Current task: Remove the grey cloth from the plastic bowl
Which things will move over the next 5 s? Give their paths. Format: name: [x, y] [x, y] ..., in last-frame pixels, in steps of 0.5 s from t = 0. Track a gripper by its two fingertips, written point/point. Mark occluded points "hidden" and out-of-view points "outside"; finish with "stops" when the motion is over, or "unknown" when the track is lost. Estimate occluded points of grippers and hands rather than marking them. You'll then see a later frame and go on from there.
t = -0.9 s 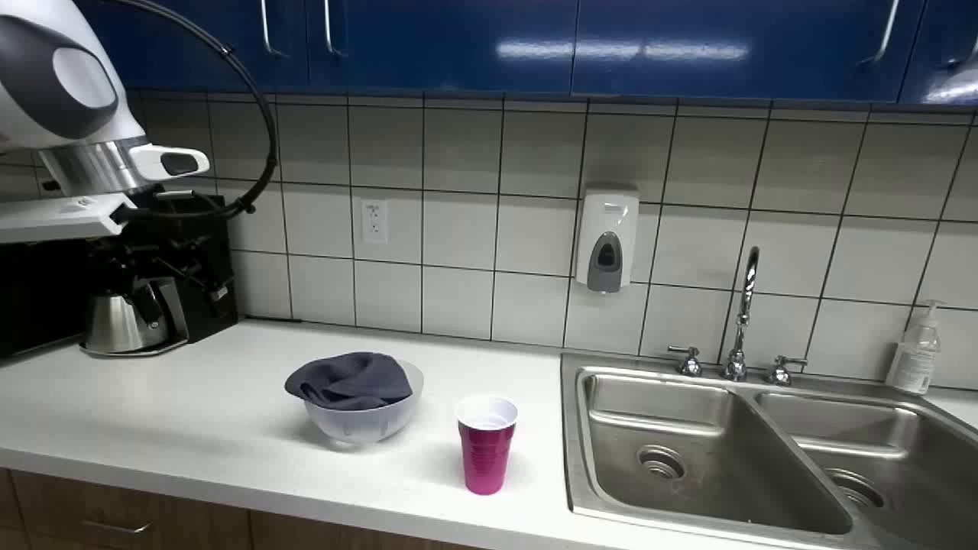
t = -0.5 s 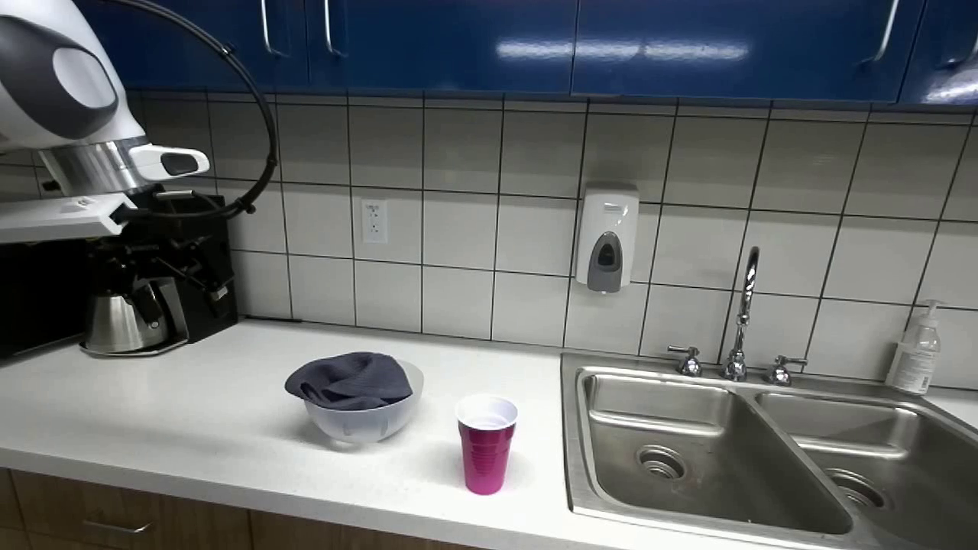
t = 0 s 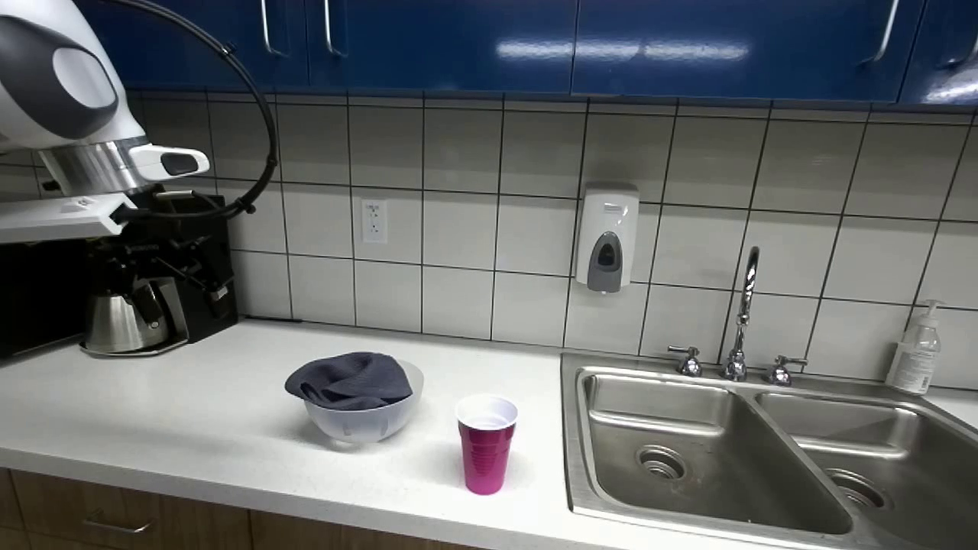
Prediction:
gripper: [222, 312]/[157, 319] [222, 312]/[157, 319] [222, 312]/[157, 319] [252, 311]/[189, 314] [295, 315]/[236, 315] [332, 335]/[278, 332] [365, 344]/[315, 339] [382, 360]/[335, 355] [390, 376]/[345, 370] [391, 389]/[347, 382] [382, 392]/[361, 388]

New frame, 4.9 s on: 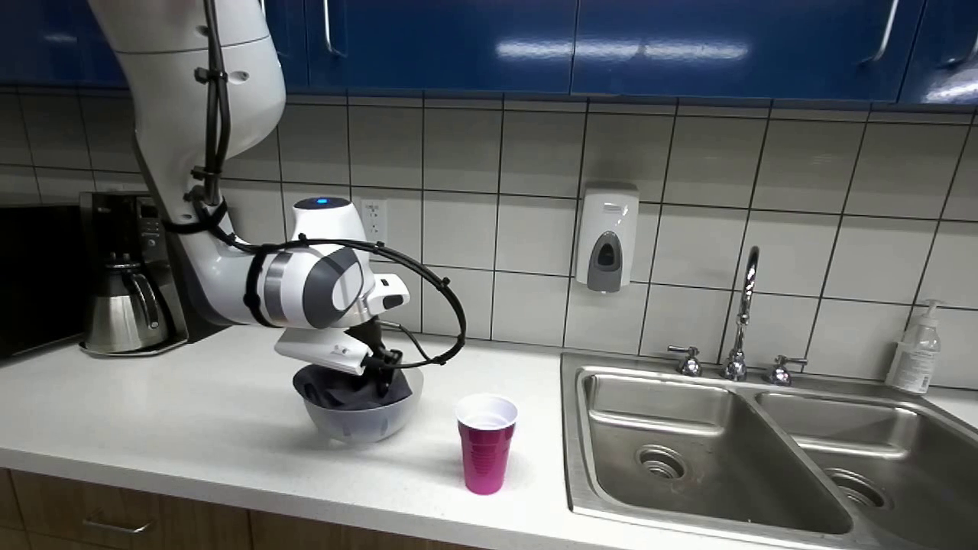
grey cloth: [353, 394] [353, 394] [349, 386] [351, 367] [348, 333] [317, 300] [271, 281] [213, 295] [212, 339] [211, 381] [211, 414]
gripper: [383, 392]/[359, 388] [373, 388]/[372, 388] [371, 365]/[369, 365] [363, 321]/[362, 321] [344, 275]/[343, 275] [315, 229]/[313, 229] [269, 201]/[267, 201] [216, 214]/[214, 215] [217, 264]/[215, 265] [221, 319]/[220, 319] [233, 351]/[213, 353]

